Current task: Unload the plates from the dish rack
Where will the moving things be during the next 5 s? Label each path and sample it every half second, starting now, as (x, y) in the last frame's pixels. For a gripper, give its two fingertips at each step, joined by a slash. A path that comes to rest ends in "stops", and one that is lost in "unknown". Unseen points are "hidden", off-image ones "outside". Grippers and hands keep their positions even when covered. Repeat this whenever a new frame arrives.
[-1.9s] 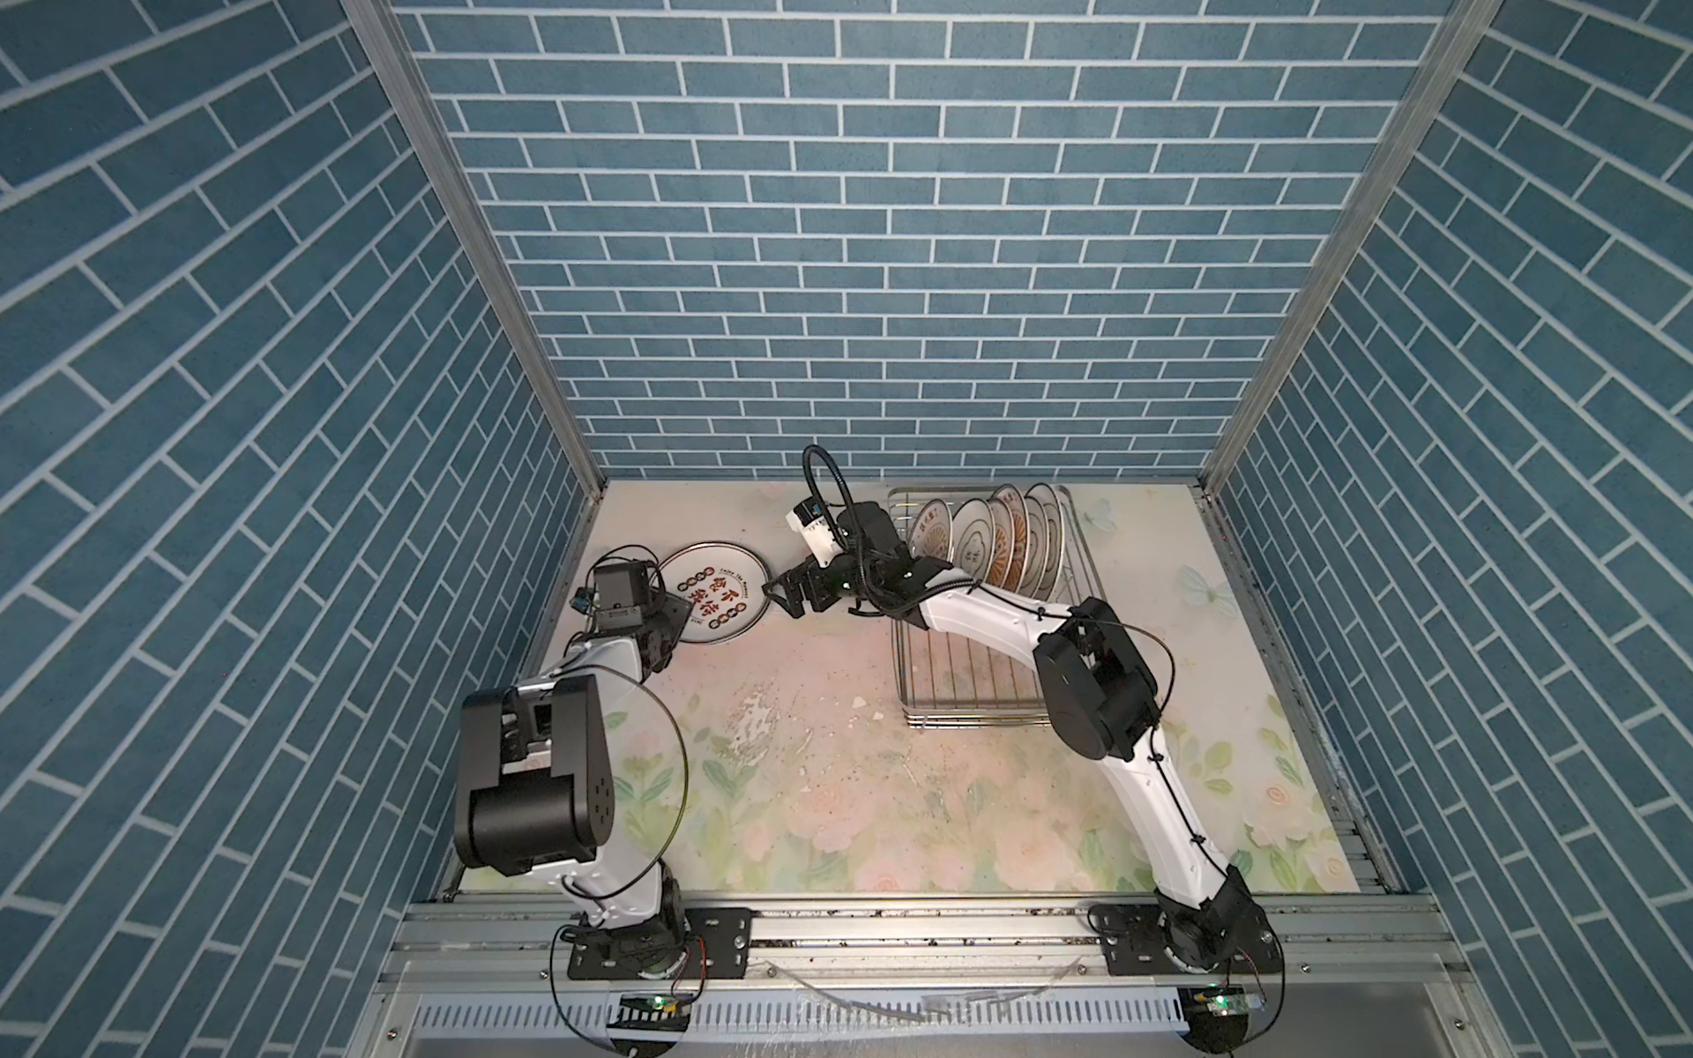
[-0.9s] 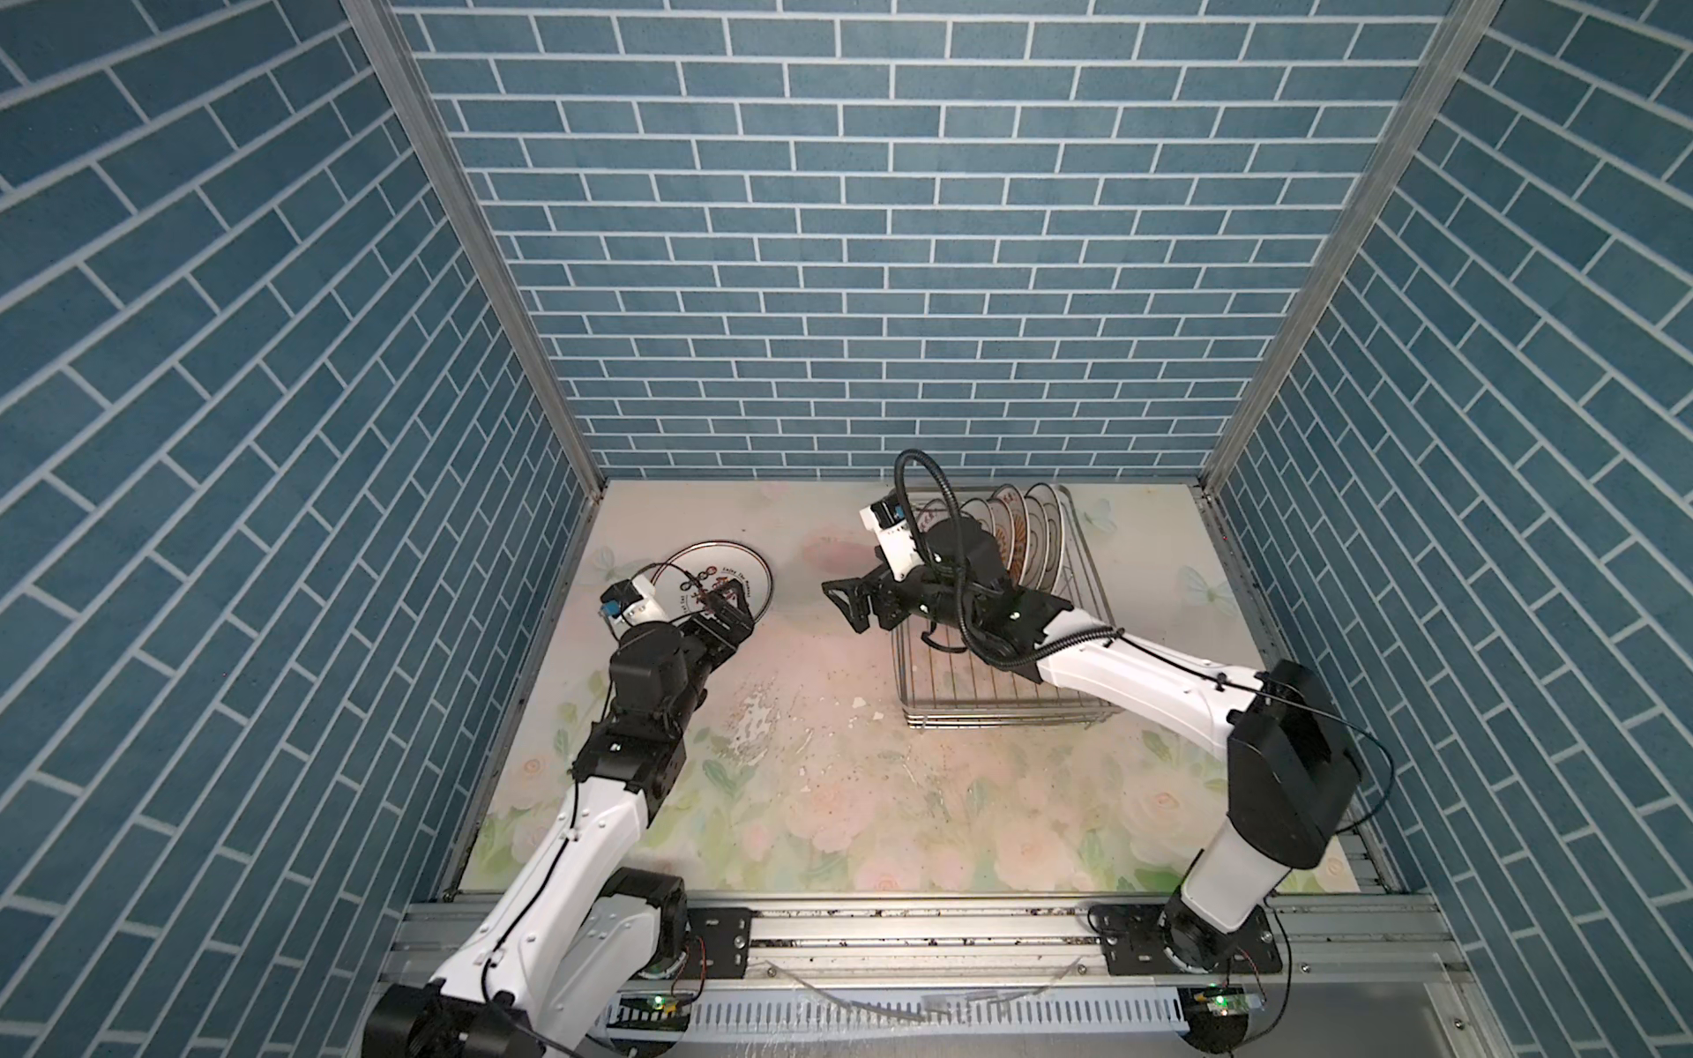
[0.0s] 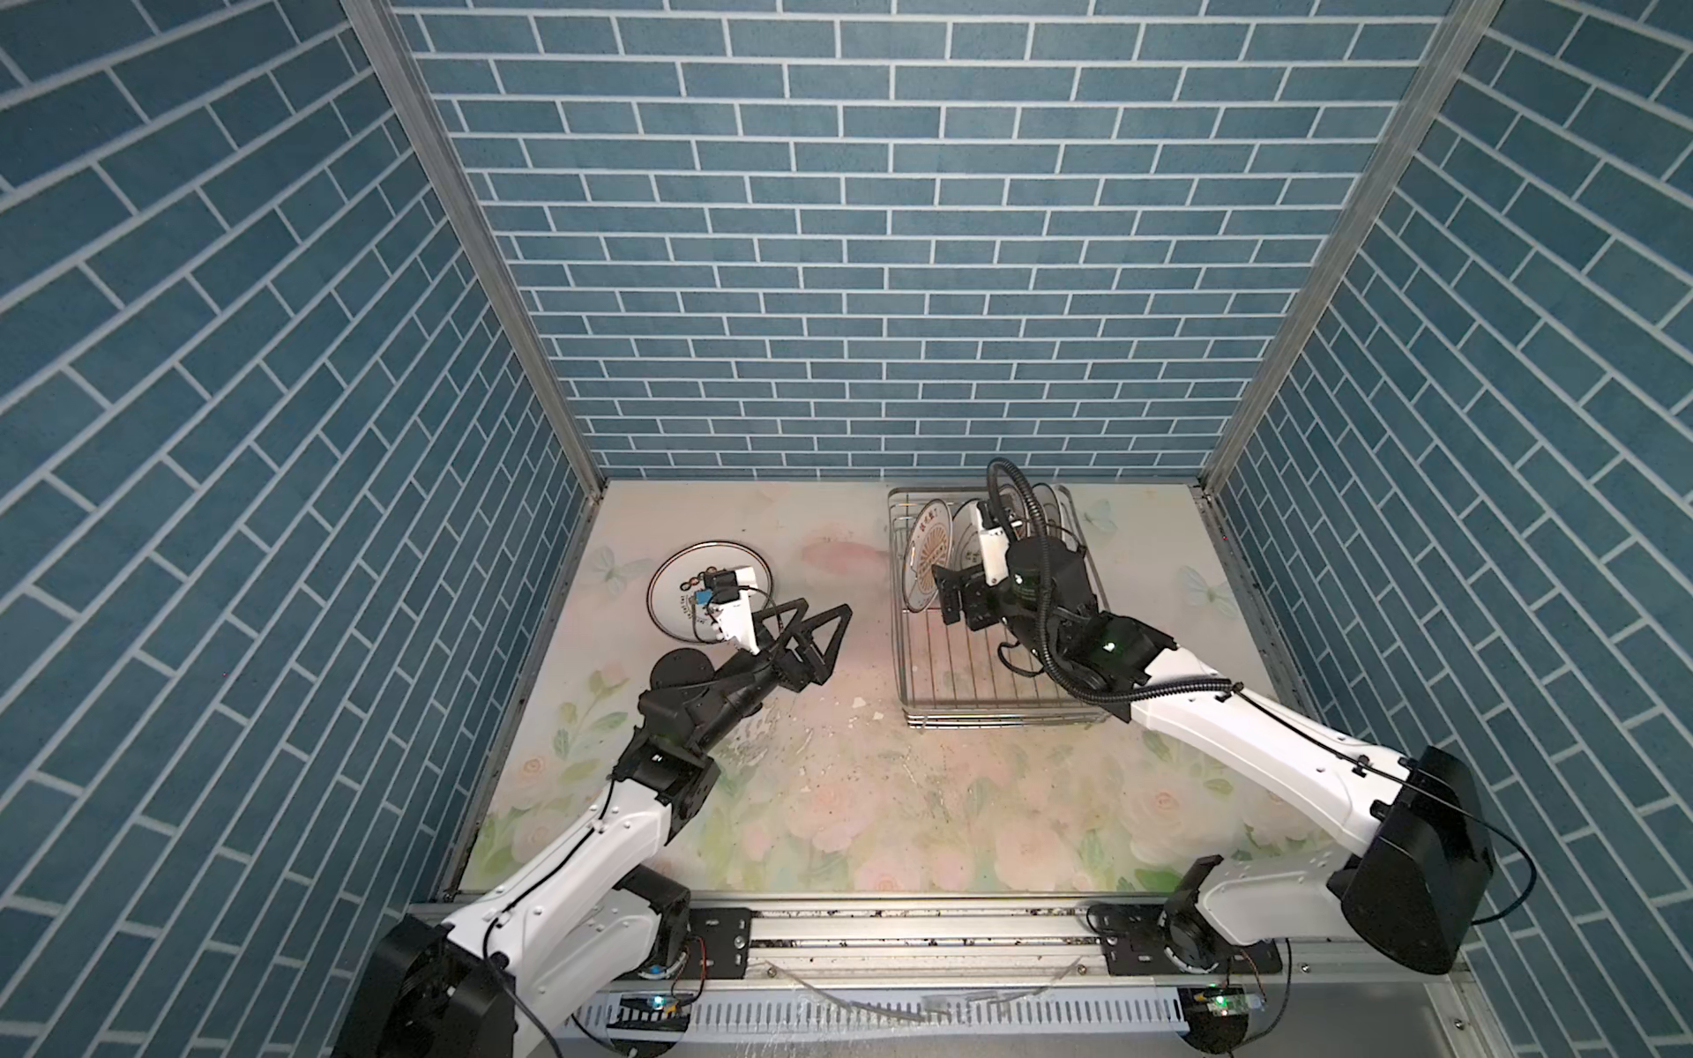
robot's left gripper: (808, 602)/(849, 610) (852, 586)/(889, 605) (882, 590)/(918, 613) (894, 587)/(931, 610) (903, 588)/(943, 607) (891, 594)/(940, 605) stops
robot's right gripper: (937, 567)/(1005, 545) (969, 555)/(1038, 540) (1000, 535)/(1031, 530) (1013, 533)/(1033, 530) (1018, 526)/(1035, 523) stops

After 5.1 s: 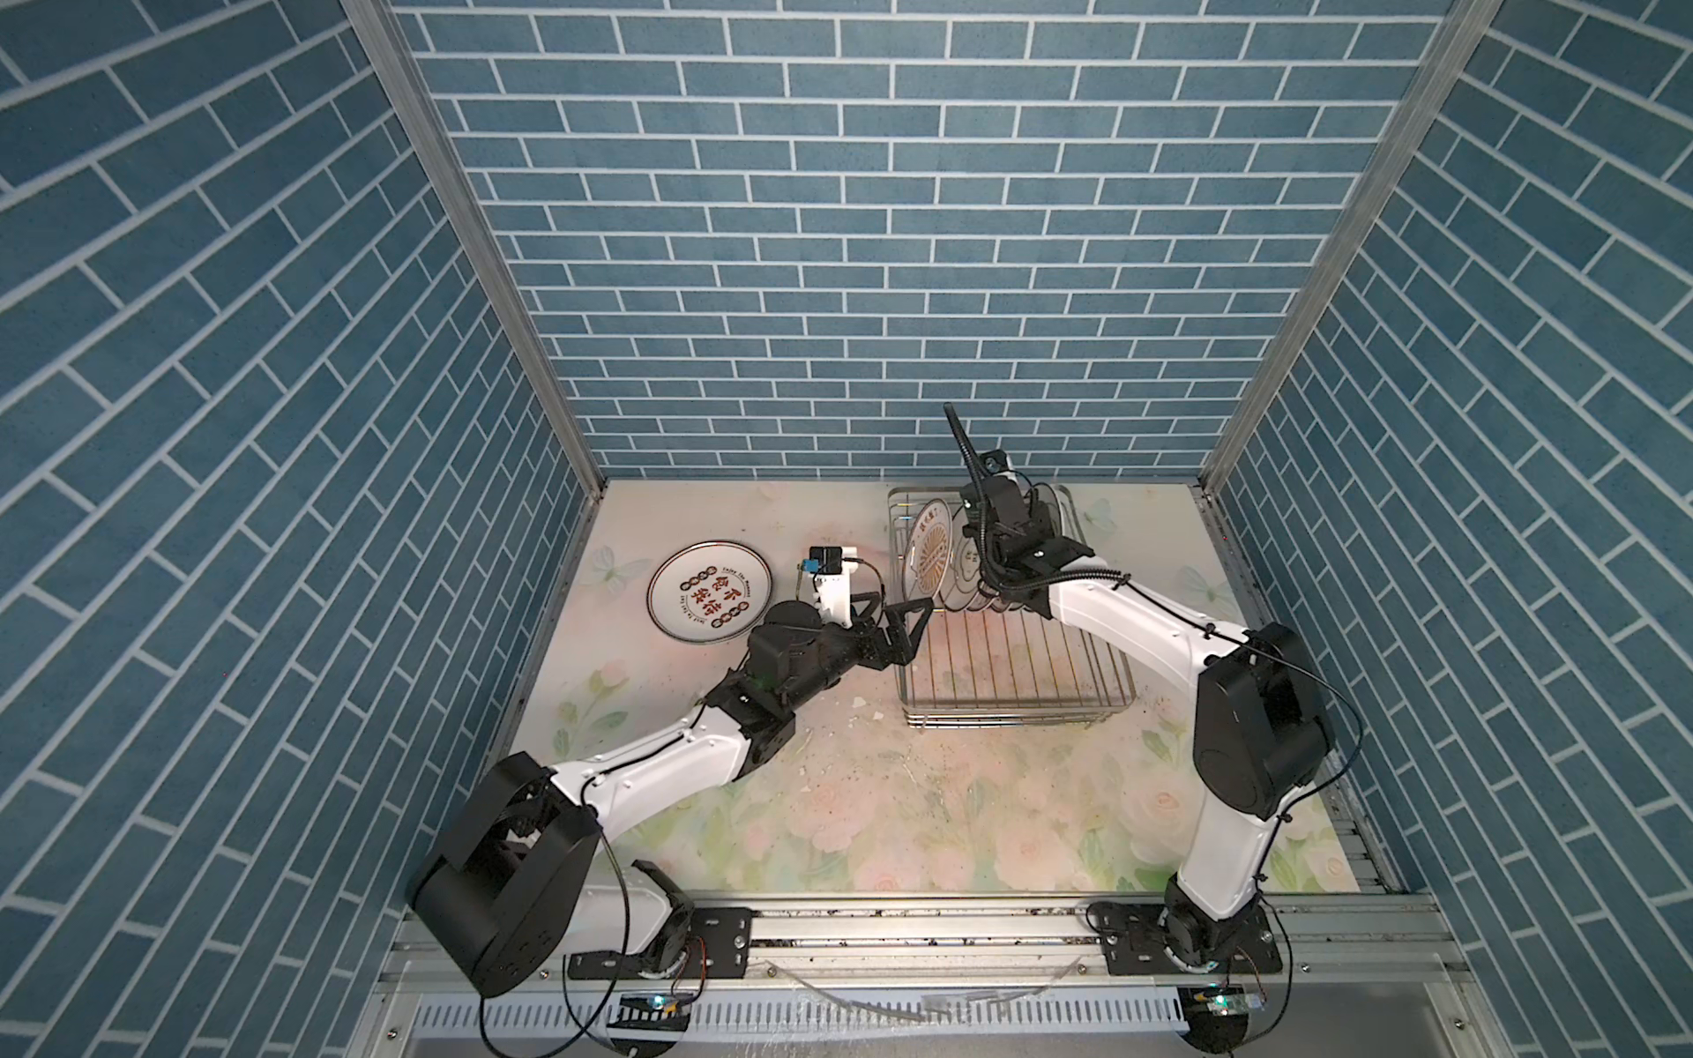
larger orange sunburst plate: hidden hidden hidden (1029, 497) (1018, 516) (976, 555) (963, 569) (961, 576) (958, 583) (938, 585) (911, 589)
robot's left gripper: (881, 596)/(932, 603) (873, 598)/(924, 605) (867, 596)/(918, 605) (873, 598)/(923, 609) (884, 599)/(932, 615) (884, 600)/(927, 613) (903, 601)/(912, 603) (902, 599)/(907, 599) (905, 608)/(908, 608) (887, 611)/(890, 611) (867, 619)/(870, 619)
robot's right gripper: (1021, 513)/(1027, 512) (1036, 485)/(1041, 483) (1050, 472)/(1056, 471) (1065, 475)/(1071, 474) (1076, 494)/(1084, 492) (1037, 524)/(1042, 523) (1019, 540)/(1023, 538) (1011, 538)/(1016, 535) (978, 554)/(1021, 534) (995, 563)/(1042, 543) (988, 584)/(1035, 563)

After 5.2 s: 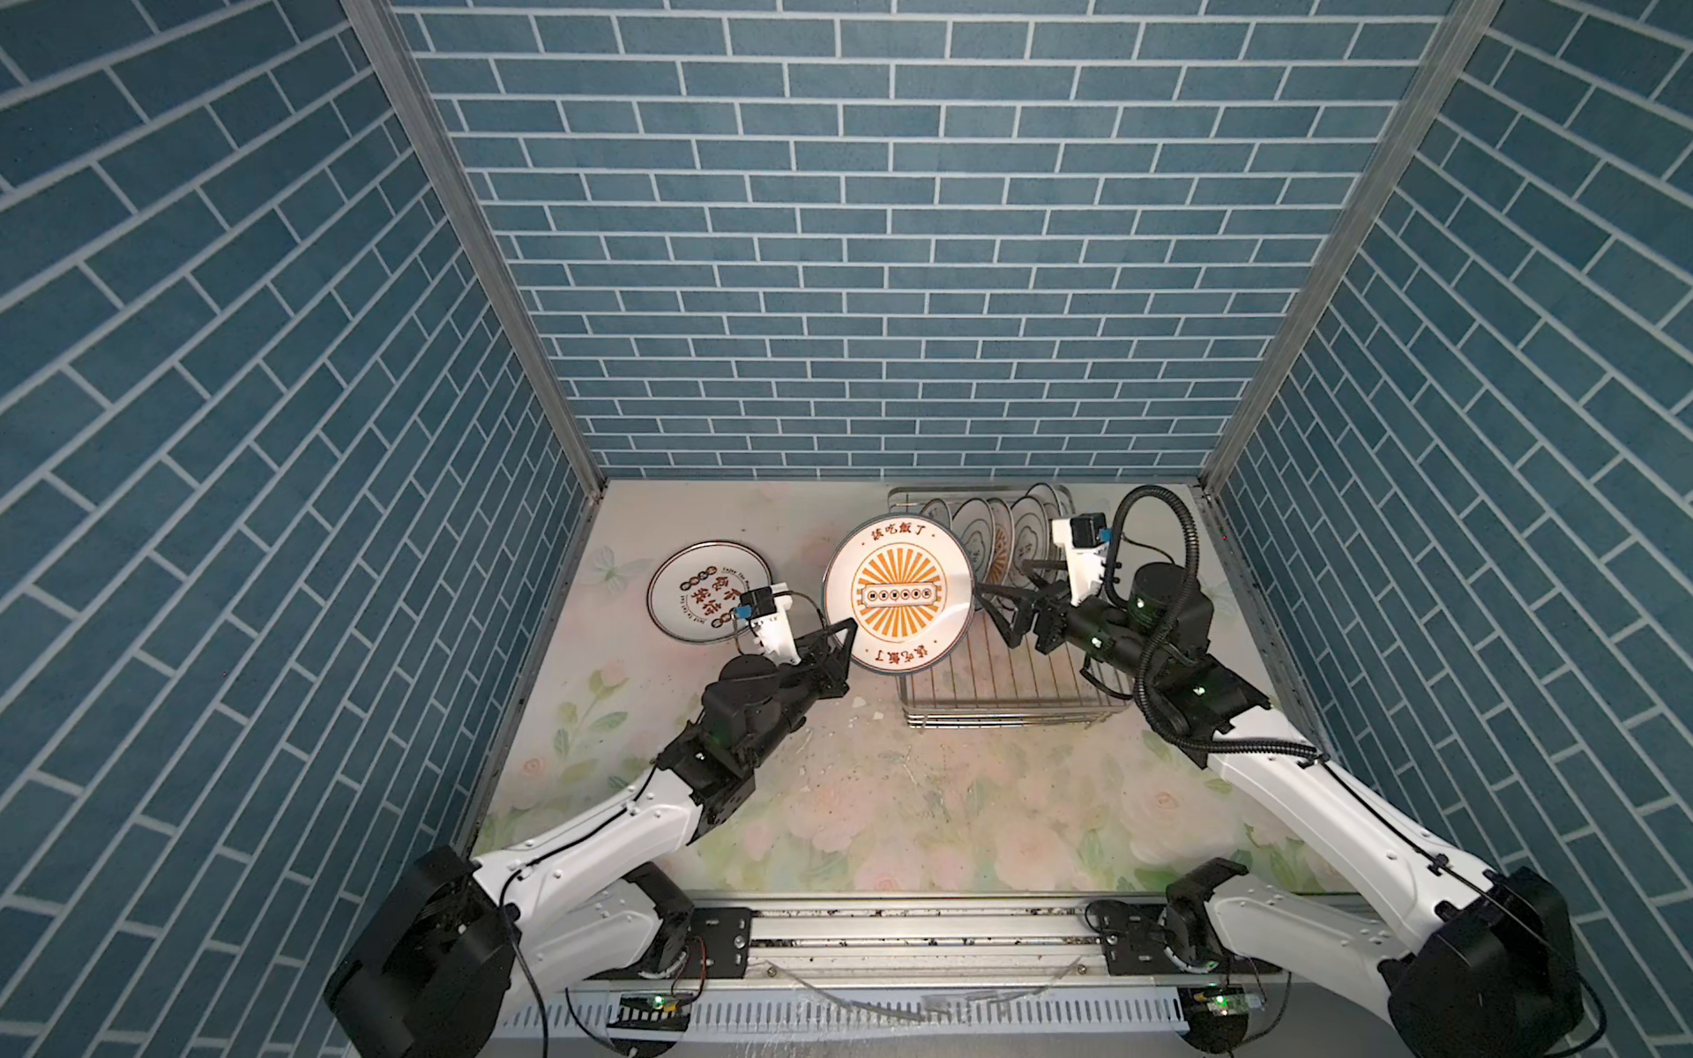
larger orange sunburst plate: (899, 592) (836, 585) (815, 606) (809, 627) (821, 633) stops
robot's left gripper: (850, 623)/(854, 622) (798, 622)/(802, 620) (781, 646)/(784, 643) (778, 664)/(781, 660) (789, 676)/(792, 672) (800, 665)/(803, 661) (802, 669)/(804, 665) (805, 660)/(807, 656) (800, 658)/(803, 653) (789, 665)/(792, 655) (781, 667)/(790, 644)
robot's right gripper: (976, 588)/(1021, 566) (908, 599)/(955, 565) (863, 600)/(913, 565) (859, 597)/(912, 564) (847, 599)/(896, 566) (838, 606)/(886, 572) (835, 605)/(882, 570) (835, 608)/(881, 572) (819, 602)/(863, 566) (822, 612)/(863, 575) (824, 620)/(865, 583)

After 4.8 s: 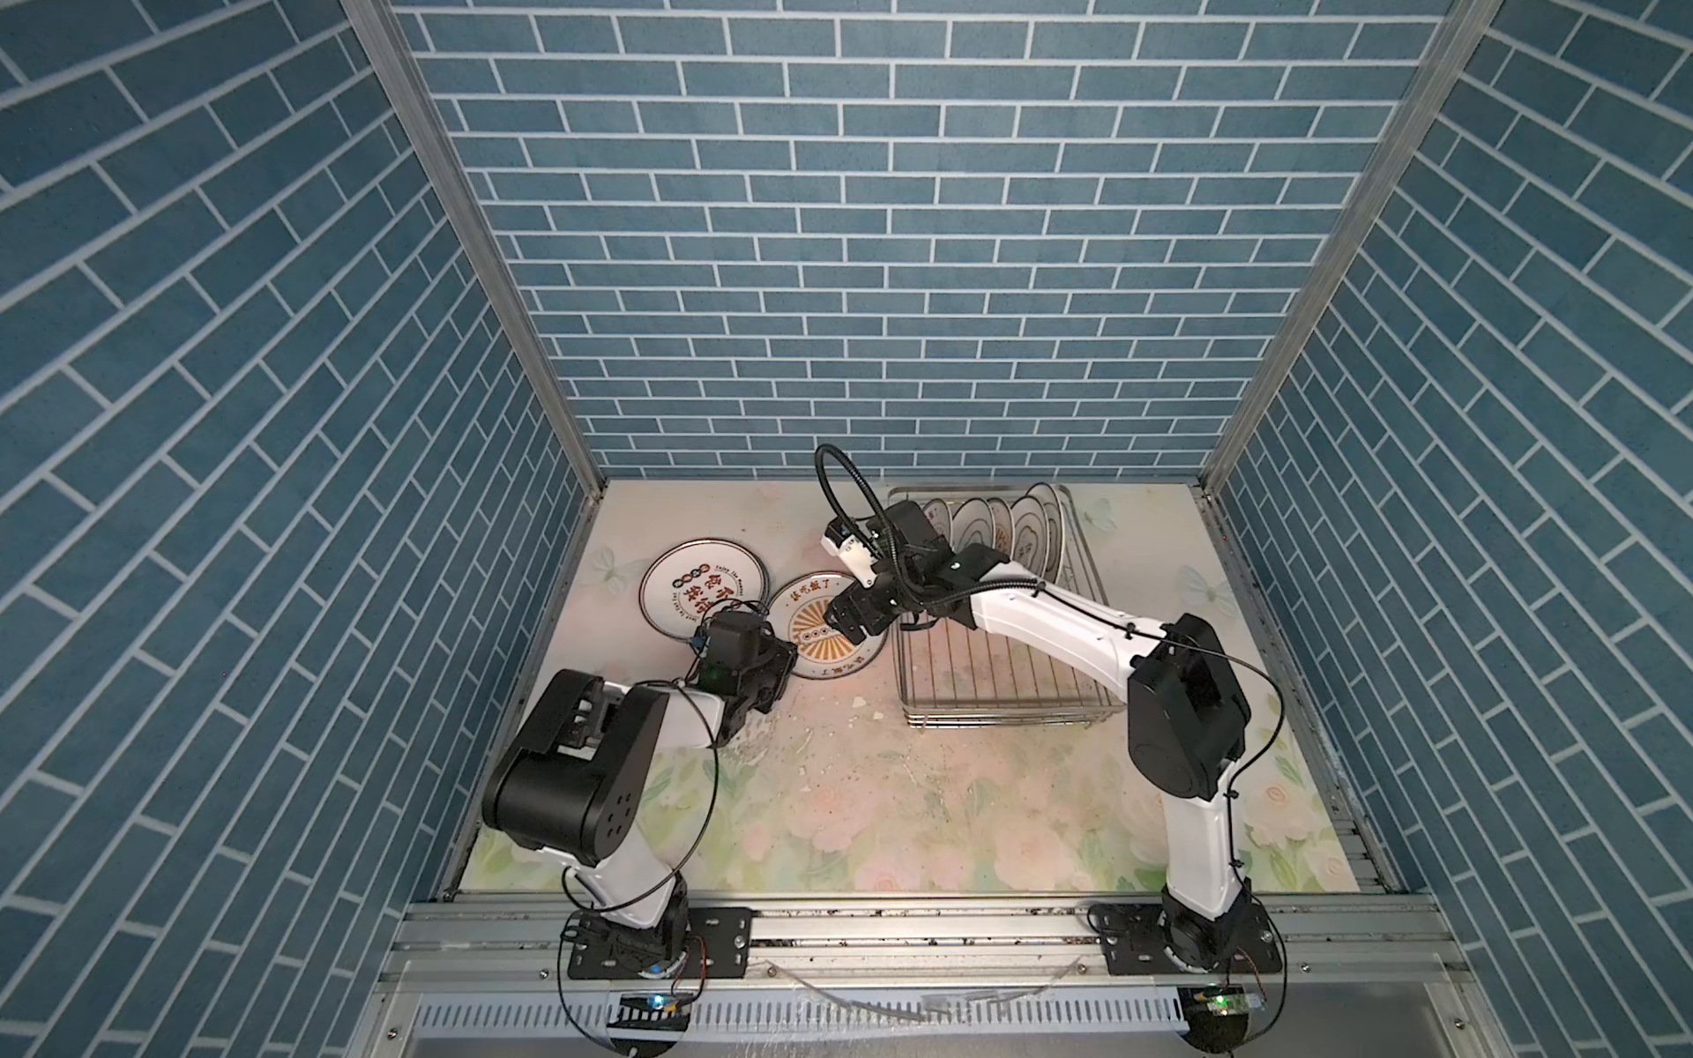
robot's left gripper: (786, 664)/(794, 646) (765, 681)/(784, 641) (753, 677)/(784, 626) (795, 637)/(838, 615) (852, 624)/(894, 635) (853, 618)/(893, 642) (846, 616)/(891, 631) stops
robot's right gripper: (825, 621)/(866, 584) (826, 621)/(869, 580) (863, 597)/(917, 559) (911, 605)/(971, 575) (934, 588)/(1000, 565) (951, 571)/(1018, 559) (930, 548)/(996, 538) (937, 531)/(978, 526) (943, 525)/(964, 522) stops

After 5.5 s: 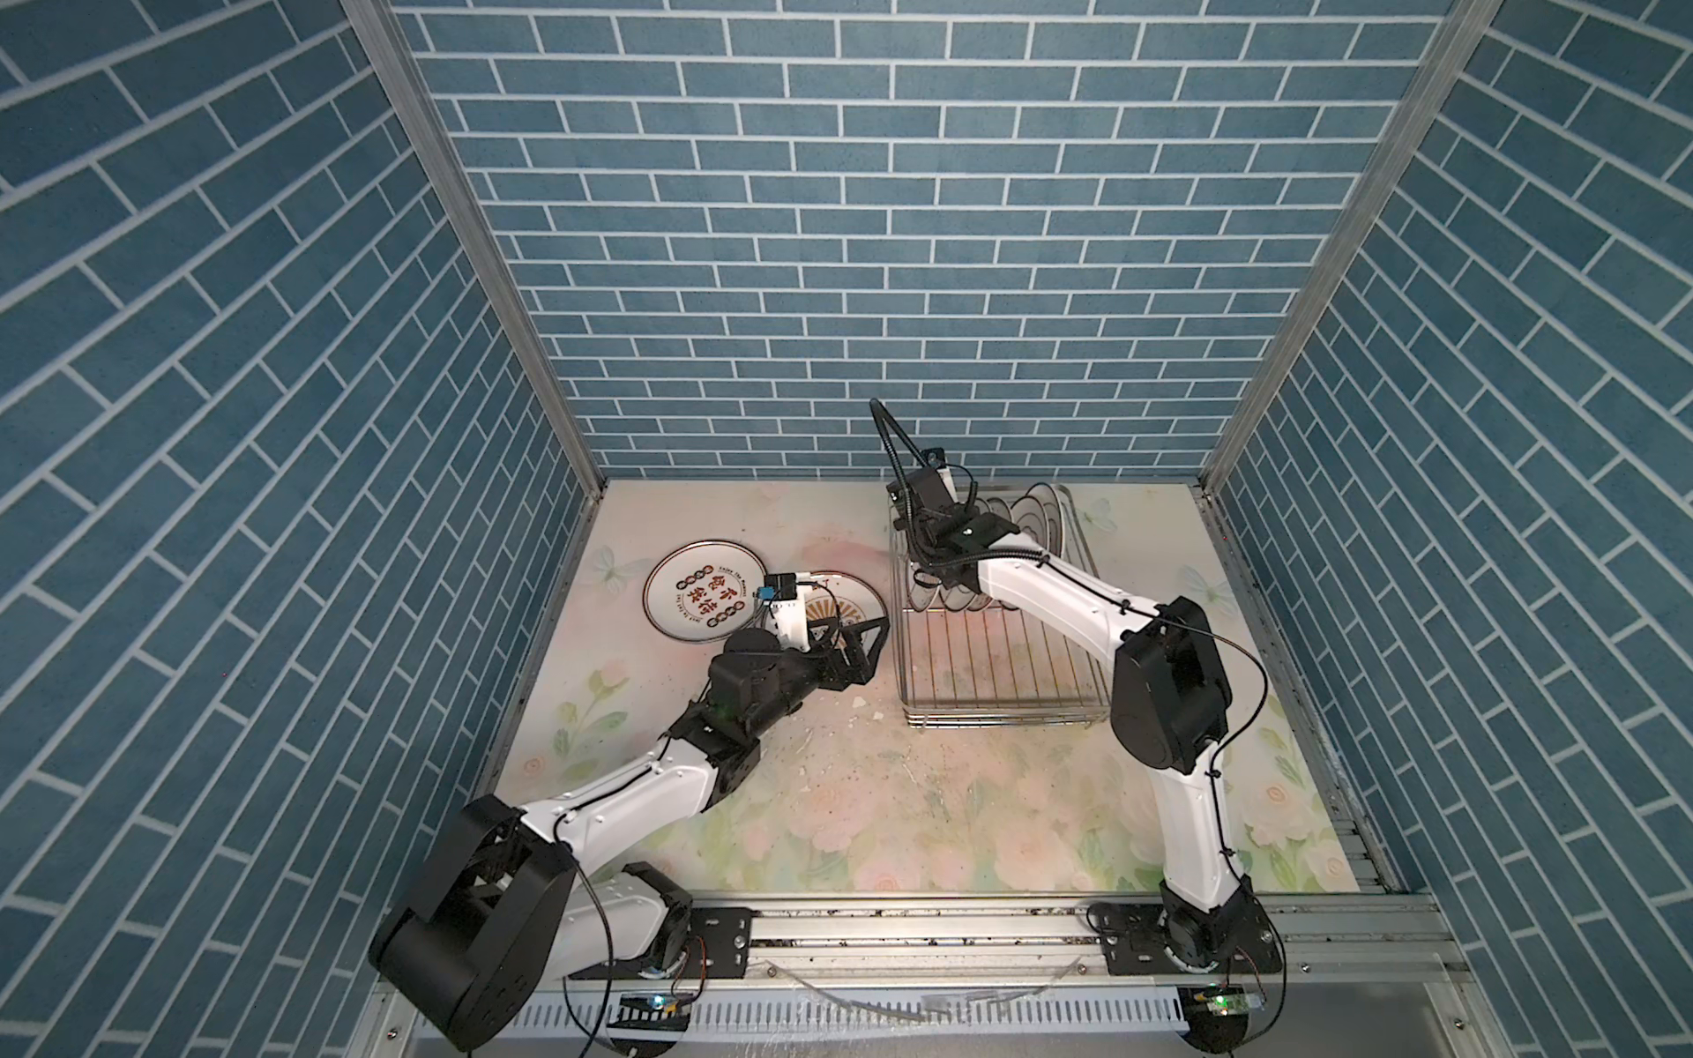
smaller orange sunburst plate: (920, 548) (920, 542) (936, 548) (949, 566) (967, 584) (961, 599) (963, 603) (963, 598) (947, 597) (918, 590) (893, 589)
robot's left gripper: (838, 620)/(887, 622) (835, 621)/(885, 622) (838, 619)/(887, 622) (846, 617)/(893, 630) (861, 623)/(906, 639) (890, 620)/(922, 632) (908, 623)/(919, 626) (914, 619)/(918, 620) (909, 625)/(913, 625) (874, 618)/(877, 618) (855, 622)/(859, 622)
robot's right gripper: (946, 518)/(952, 518) (945, 517)/(951, 516) (965, 510)/(971, 508) (987, 529)/(993, 528) (1009, 555)/(1014, 554) (1008, 562)/(1011, 561) (1009, 565)/(1012, 563) (1010, 561)/(1012, 559) (992, 570)/(1022, 553) (984, 598)/(1019, 568) (925, 644)/(961, 593)

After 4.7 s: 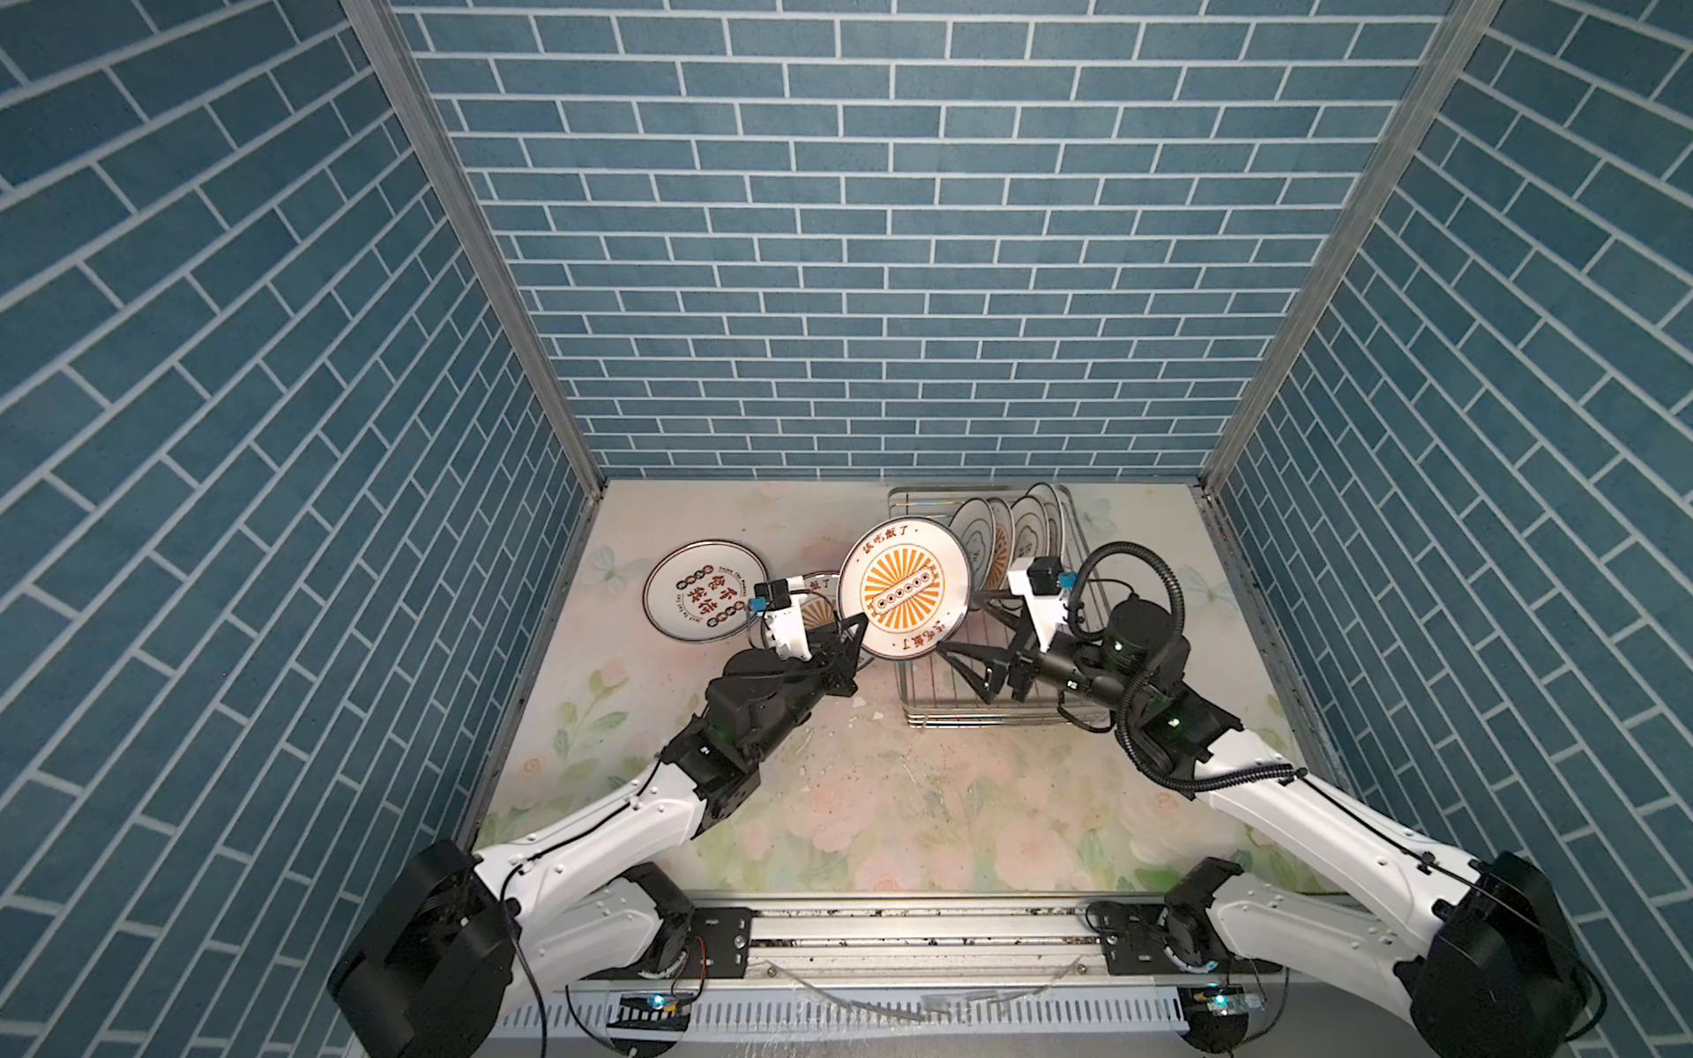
smaller orange sunburst plate: (905, 587) (882, 588) (853, 589) (804, 608) (818, 612) (828, 616) stops
robot's left gripper: (863, 618)/(866, 618) (855, 623)/(859, 623) (803, 619)/(807, 618) (778, 643)/(781, 640) (794, 640)/(797, 637) (804, 645)/(805, 642) (802, 651)/(804, 647) (799, 652)/(801, 648) (795, 659)/(800, 651) (796, 660)/(807, 642) (793, 662)/(815, 634)
robot's right gripper: (941, 642)/(975, 596) (911, 645)/(950, 594) (893, 632)/(936, 585) (834, 596)/(881, 561) (824, 604)/(867, 572) stops

